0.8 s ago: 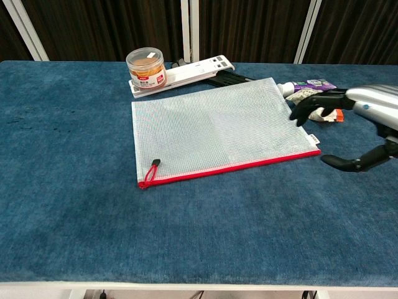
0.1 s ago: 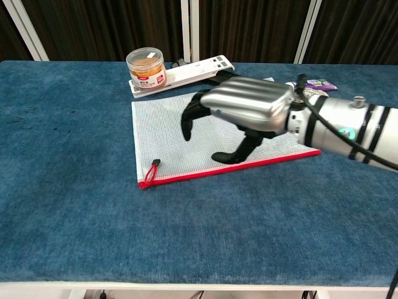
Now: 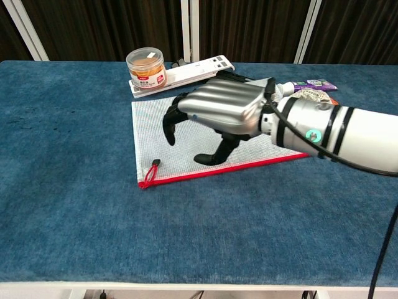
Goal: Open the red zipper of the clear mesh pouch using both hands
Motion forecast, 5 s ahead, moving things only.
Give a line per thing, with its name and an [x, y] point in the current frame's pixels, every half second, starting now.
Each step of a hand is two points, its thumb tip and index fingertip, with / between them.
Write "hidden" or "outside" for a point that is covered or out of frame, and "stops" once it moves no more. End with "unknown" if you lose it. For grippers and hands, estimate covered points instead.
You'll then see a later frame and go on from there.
clear mesh pouch with red zipper: [215, 130] [215, 130] [215, 130] [215, 130] [215, 130] [216, 126] [217, 123] [217, 121] [216, 121] [212, 118] [201, 115]
left robot hand: outside outside outside outside outside [45, 154]/[66, 111] [81, 145]/[98, 113] [127, 143]/[139, 119] [148, 142]/[150, 127] [144, 125]/[139, 113] [129, 105]/[122, 92]
right robot hand: [195, 159]/[172, 144] [160, 170]/[143, 161] [159, 175]/[149, 168] [155, 176]/[150, 171] [150, 167]/[147, 164] [142, 132]/[140, 129] [140, 107]/[138, 103] [140, 99]/[137, 95] [140, 96]/[137, 92] [154, 94]/[151, 89] [168, 94]/[166, 89]

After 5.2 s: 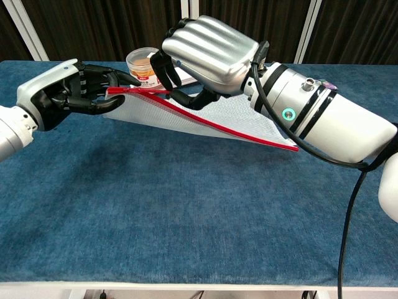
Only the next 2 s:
clear mesh pouch with red zipper: [196, 114] [177, 110] [169, 110] [173, 114] [182, 131]
left robot hand: [123, 98]/[116, 86] [98, 92]/[90, 79] [85, 105]/[76, 91] [90, 112]/[81, 98] [80, 128]/[80, 112]
right robot hand: [172, 94]/[170, 90] [201, 102]/[199, 97] [284, 115]/[281, 110] [316, 116]/[313, 111] [331, 144]/[308, 95]

